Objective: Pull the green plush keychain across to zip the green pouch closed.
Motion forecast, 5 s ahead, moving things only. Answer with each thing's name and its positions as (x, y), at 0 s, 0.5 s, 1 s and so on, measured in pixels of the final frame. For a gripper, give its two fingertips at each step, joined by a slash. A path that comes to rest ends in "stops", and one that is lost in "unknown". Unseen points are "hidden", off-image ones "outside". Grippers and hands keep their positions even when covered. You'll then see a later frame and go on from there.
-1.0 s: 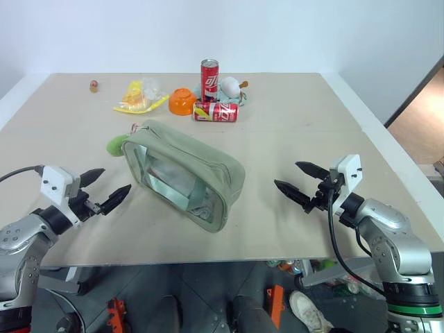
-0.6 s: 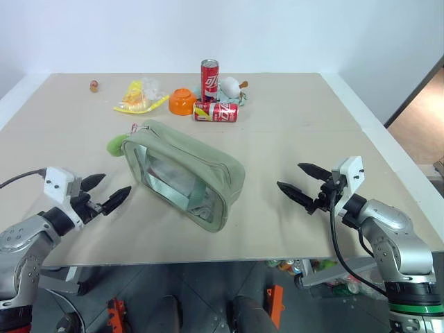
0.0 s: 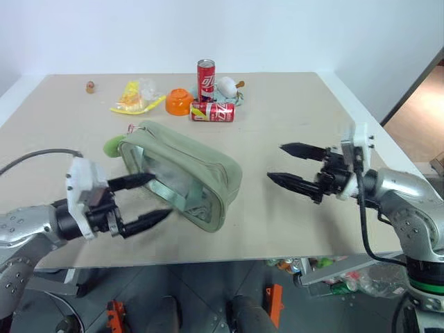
green pouch with clear window: (183, 175) (183, 175) (182, 176) (198, 159) (206, 160) (201, 160) (201, 160) (199, 159) (202, 165) stops
green plush keychain: (119, 145) (119, 145) (117, 145) (132, 147) (141, 148) (137, 148) (137, 148) (136, 151) (135, 162) (135, 164) (131, 156)
left gripper: (156, 176)/(173, 210) (180, 183)/(194, 220) (178, 182)/(193, 218) (182, 184)/(197, 219) (183, 182)/(198, 217) (184, 171)/(198, 204) (185, 170)/(200, 203) (184, 169)/(199, 202) (173, 160)/(190, 191) (103, 151)/(129, 167) (122, 159)/(133, 165)
right gripper: (280, 146)/(266, 174) (238, 157)/(229, 176) (236, 169)/(231, 175) (253, 133)/(249, 141) (285, 96)/(275, 121) (259, 139)/(243, 162) (255, 152)/(246, 161) (251, 147)/(244, 154) (256, 156)/(250, 163) stops

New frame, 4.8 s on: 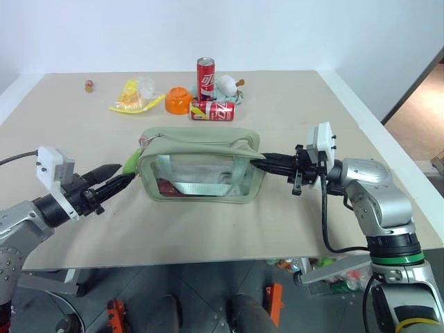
green plush keychain: (132, 163) (129, 145) (177, 135) (210, 136) (206, 136) (202, 133) (198, 130) (199, 130) (200, 131) (201, 130) (231, 108)
left gripper: (122, 165)/(136, 173) (122, 149)/(128, 153) (167, 132)/(170, 137) (199, 131)/(204, 145) (191, 133)/(197, 155) (178, 139)/(183, 154) (165, 145)/(169, 152) (161, 149)/(165, 153) (162, 150)/(167, 154) (163, 149)/(167, 153) (161, 146)/(166, 150)
right gripper: (255, 155)/(250, 162) (257, 154)/(252, 162) (259, 152)/(253, 160) (260, 152)/(254, 160) (260, 152)/(254, 160) (260, 151)/(254, 161) (261, 150)/(254, 161) (237, 110)/(229, 135) (214, 104)/(206, 129) (208, 119)/(204, 131) (242, 98)/(236, 106)

